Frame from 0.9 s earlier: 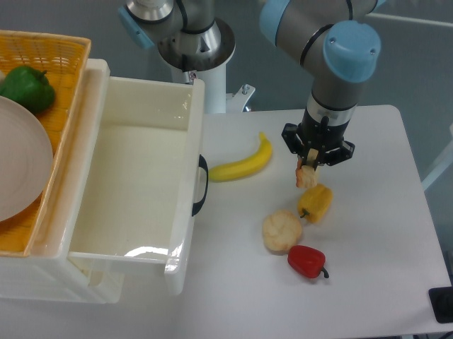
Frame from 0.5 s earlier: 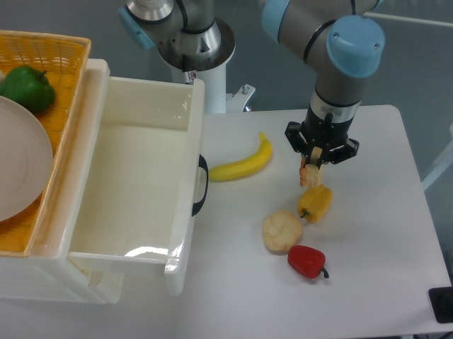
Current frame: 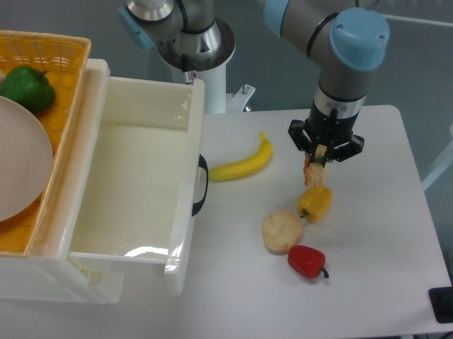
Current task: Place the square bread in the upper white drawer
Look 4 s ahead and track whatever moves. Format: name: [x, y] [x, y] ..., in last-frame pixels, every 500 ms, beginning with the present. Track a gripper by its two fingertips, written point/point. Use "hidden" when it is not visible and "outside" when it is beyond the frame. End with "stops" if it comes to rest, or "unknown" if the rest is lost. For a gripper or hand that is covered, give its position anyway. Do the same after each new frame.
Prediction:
square bread: [316, 167] [312, 158] [294, 150] [268, 142] [231, 135] [190, 139] [106, 194] [70, 208] [70, 200]
gripper: [327, 166]/[314, 162] [324, 156]/[310, 153] [305, 147]/[291, 145] [279, 140]/[264, 138] [244, 132]/[228, 130] [203, 137]/[185, 133] [176, 144]/[151, 138] [170, 143]/[142, 136] [236, 148]/[185, 139]

